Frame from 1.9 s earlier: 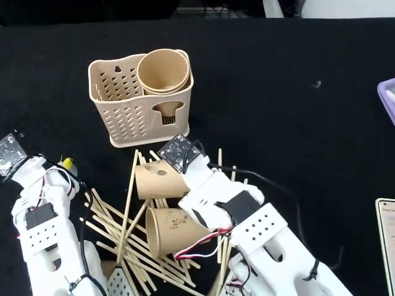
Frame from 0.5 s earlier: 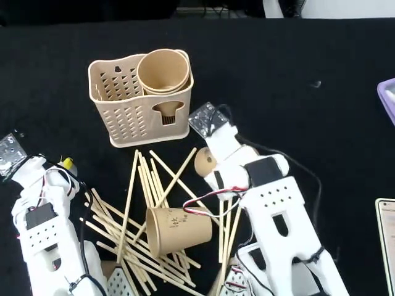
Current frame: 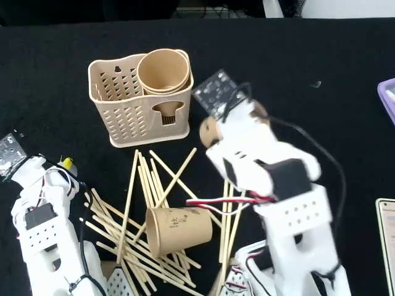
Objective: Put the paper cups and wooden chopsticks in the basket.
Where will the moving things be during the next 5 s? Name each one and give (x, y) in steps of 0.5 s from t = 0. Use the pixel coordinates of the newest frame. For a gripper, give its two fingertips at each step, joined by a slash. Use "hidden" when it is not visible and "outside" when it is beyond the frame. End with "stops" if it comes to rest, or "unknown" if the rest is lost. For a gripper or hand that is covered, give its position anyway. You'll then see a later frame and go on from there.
brown paper cup: (235, 123) (213, 52) (183, 43) (174, 42) (165, 51) (163, 64) (162, 70) stops
brown paper cup: (178, 231) (178, 231) (178, 231) (178, 231) (178, 231) (178, 231) (178, 231) (183, 230) (203, 217) (202, 160) (183, 105)
right gripper: (233, 134)/(239, 126) (207, 69)/(214, 62) (169, 59)/(177, 53) (160, 58)/(168, 51) (153, 90)/(161, 79) (154, 162)/(161, 143) (160, 223)/(166, 202) (167, 229)/(172, 216) (203, 201)/(207, 196) (216, 152)/(223, 147) (200, 97)/(206, 93)

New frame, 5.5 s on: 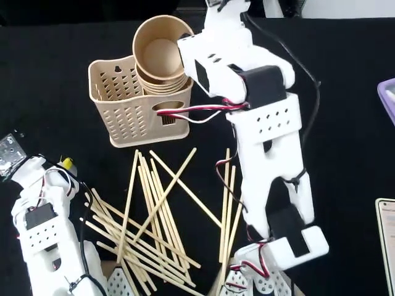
brown paper cup: (164, 49) (163, 56) (162, 64) stops
wooden chopstick: (224, 205) (224, 205) (224, 205) (224, 205) (224, 205) (224, 205) (223, 206) (226, 195) (227, 196) (228, 201) (227, 193)
wooden chopstick: (228, 224) (228, 224) (228, 224) (228, 224) (228, 224) (228, 224) (225, 226) (222, 229) (222, 230) (223, 229) (226, 208)
right gripper: (183, 42)/(190, 38) (192, 57)/(205, 52) (202, 71)/(219, 66) (219, 146)/(238, 140) (221, 180)/(241, 175) (222, 190)/(238, 186) (222, 191)/(231, 189) (222, 184)/(231, 182) (222, 188)/(230, 186) (221, 196)/(229, 193) (221, 183)/(227, 181)

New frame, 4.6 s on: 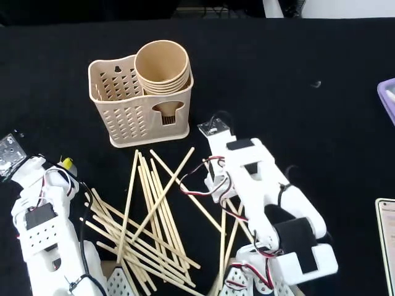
wooden chopstick: (228, 202) (227, 191) (214, 162) (182, 108) (150, 54) (119, 48) (128, 85) (137, 106) stops
wooden chopstick: (223, 229) (227, 203) (217, 165) (184, 109) (152, 54) (120, 48) (127, 87) (133, 107) stops
wooden chopstick: (232, 237) (232, 237) (232, 237) (232, 237) (232, 237) (232, 237) (232, 237) (232, 237) (232, 237) (229, 238) (231, 209)
right gripper: (221, 197)/(228, 195) (221, 179)/(227, 177) (207, 148)/(215, 146) (175, 99)/(185, 95) (142, 49)/(155, 45) (112, 32)/(125, 28) (126, 69)/(147, 57) (193, 137)/(213, 126) (242, 192)/(260, 190) (236, 194)/(247, 193) (232, 170)/(239, 170)

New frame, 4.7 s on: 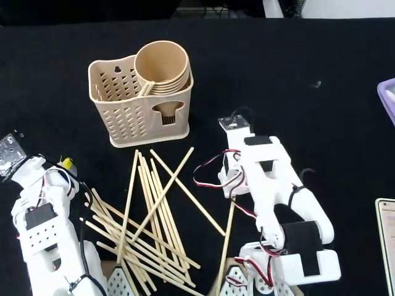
wooden chopstick: (227, 238) (234, 190) (206, 157) (150, 161) (127, 163) (130, 155) (130, 155) (130, 155) (129, 151) (128, 147) (128, 146)
wooden chopstick: (162, 195) (162, 195) (162, 195) (156, 192) (151, 190) (150, 189) (150, 189) (151, 189) (152, 189) (148, 187) (146, 186)
wooden chopstick: (128, 207) (128, 207) (128, 207) (128, 207) (128, 207) (128, 207) (128, 207) (127, 206) (127, 205) (122, 203) (118, 202)
wooden chopstick: (149, 234) (149, 234) (149, 234) (149, 234) (149, 234) (149, 234) (149, 234) (148, 231) (153, 221) (159, 210) (160, 207)
wooden chopstick: (135, 238) (135, 238) (135, 238) (135, 238) (135, 238) (135, 238) (135, 238) (136, 234) (144, 220) (149, 209) (149, 207)
left gripper: (62, 159)/(70, 159) (62, 159)/(70, 159) (62, 159)/(70, 159) (62, 159)/(70, 159) (62, 159)/(70, 159) (62, 159)/(70, 159) (52, 162)/(60, 162) (50, 162)/(58, 162) (48, 162)/(57, 162) (48, 162)/(57, 162) (42, 164)/(51, 164)
right gripper: (232, 194)/(239, 193) (233, 155)/(239, 154) (202, 143)/(209, 139) (171, 168)/(177, 159) (163, 201)/(168, 189) (156, 237)/(160, 222) (151, 258)/(154, 239) (152, 247)/(154, 234) (156, 228)/(159, 219) (161, 219)/(165, 208) (152, 229)/(157, 215)

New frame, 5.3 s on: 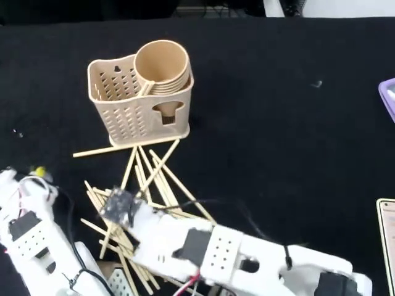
wooden chopstick: (146, 186) (146, 186) (146, 186) (146, 186) (146, 186) (146, 186) (145, 185) (144, 184) (139, 169) (136, 160) (135, 155)
wooden chopstick: (118, 202) (118, 202) (118, 202) (118, 202) (118, 202) (118, 202) (118, 201) (118, 199) (109, 177) (105, 165) (104, 160)
wooden chopstick: (160, 207) (160, 207) (160, 207) (160, 207) (160, 207) (160, 207) (160, 207) (160, 207) (163, 196) (167, 186) (173, 178)
wooden chopstick: (149, 207) (149, 207) (149, 207) (149, 207) (149, 207) (149, 207) (149, 208) (148, 210) (143, 196) (144, 194) (148, 201)
wooden chopstick: (134, 250) (134, 250) hidden hidden hidden hidden hidden (128, 227) (123, 205) (125, 208) (133, 229)
wooden chopstick: (153, 269) hidden hidden hidden hidden (153, 269) (147, 259) (133, 231) (137, 209) (139, 215) (138, 240)
wooden chopstick: (120, 242) (120, 242) (120, 242) (120, 242) (120, 242) (120, 242) (121, 237) (123, 225) (128, 203) (127, 201) (121, 212)
left gripper: (33, 168)/(42, 167) (14, 169)/(23, 167) (14, 169)/(23, 167) (14, 169)/(23, 167) (7, 176)/(14, 173) (0, 184)/(2, 181) stops
right gripper: (137, 248)/(142, 231) (126, 273)/(132, 254) (131, 268)/(139, 248) (131, 261)/(142, 242) (124, 260)/(137, 241) (123, 256)/(134, 241) (126, 248)/(133, 237) (131, 233)/(137, 223) (137, 210)/(143, 199) (142, 211)/(148, 199) (146, 229)/(151, 215)

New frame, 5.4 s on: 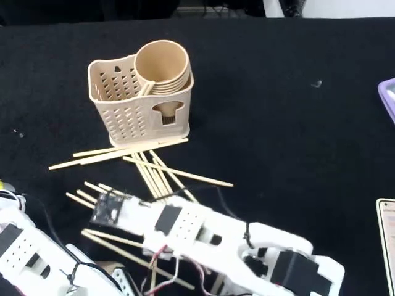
wooden chopstick: (104, 156) (104, 156) (104, 156) (104, 156) (104, 156) (104, 155) (104, 153) (105, 150) stops
wooden chopstick: (178, 172) (178, 172) (178, 172) (178, 172) (178, 172) (179, 172) (184, 170) (188, 169) (194, 181) (207, 195) (221, 195)
wooden chopstick: (139, 245) (139, 245) (139, 245) (141, 242) (148, 222) (148, 189) (164, 172) (179, 154) (187, 130) (176, 74) (141, 43)
wooden chopstick: (138, 260) (140, 256) (140, 256) (142, 257) (152, 258) (156, 253) stops
wooden chopstick: (117, 220) (117, 220) (117, 220) (118, 219) (119, 214) (120, 212) stops
left gripper: (0, 184)/(2, 181) (0, 184)/(2, 181) (0, 184)/(2, 181) (0, 184)/(2, 181) (0, 184)/(2, 181) (0, 183)/(2, 181) (0, 180)/(4, 178) (0, 177)/(6, 175) (10, 171)/(18, 169) (37, 163)/(45, 162) (53, 160)/(61, 159)
right gripper: (149, 244)/(154, 227) (147, 248)/(152, 231) (146, 264)/(148, 245) (146, 257)/(149, 242) (154, 229)/(157, 221) (165, 203)/(169, 197) (179, 187)/(184, 181) (193, 172)/(199, 165) (200, 155)/(208, 146) (179, 97)/(190, 90) (135, 47)/(147, 43)

